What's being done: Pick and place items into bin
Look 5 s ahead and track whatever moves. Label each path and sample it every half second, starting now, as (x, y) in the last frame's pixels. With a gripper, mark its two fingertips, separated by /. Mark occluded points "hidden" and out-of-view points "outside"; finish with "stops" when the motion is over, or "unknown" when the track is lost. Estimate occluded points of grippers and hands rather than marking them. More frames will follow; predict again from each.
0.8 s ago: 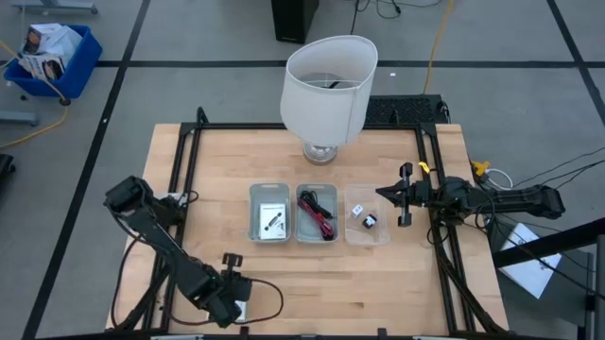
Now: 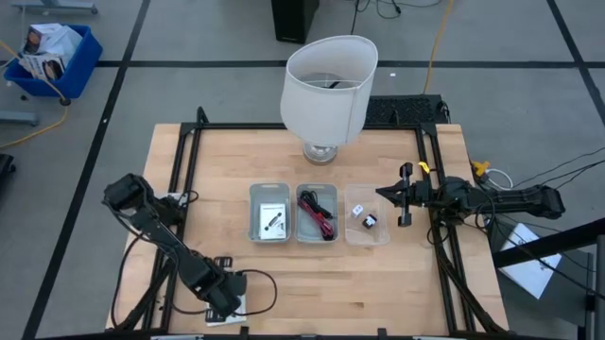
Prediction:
white product box: (226, 311) hidden hidden (266, 212) (267, 213) (267, 215) stops
robot's left gripper: (228, 289)/(226, 301) (228, 292)/(228, 292) (241, 220)/(241, 220) (263, 183)/(263, 183) (274, 203)/(274, 203) (274, 214)/(273, 214) (281, 213)/(275, 213) (274, 208)/(274, 209) (260, 192)/(260, 193) (236, 179)/(236, 179) (234, 186)/(234, 186)

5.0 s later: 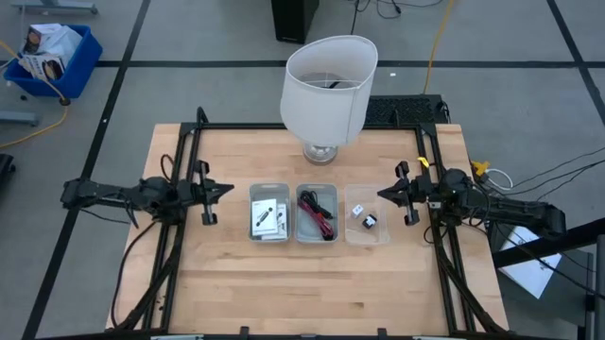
robot's left gripper: (234, 186)/(234, 186) (240, 188)/(240, 188) (240, 191)/(240, 191) (241, 195)/(241, 195) stops
robot's right gripper: (378, 193)/(378, 193) (376, 193)/(376, 193) (377, 206)/(377, 206) stops

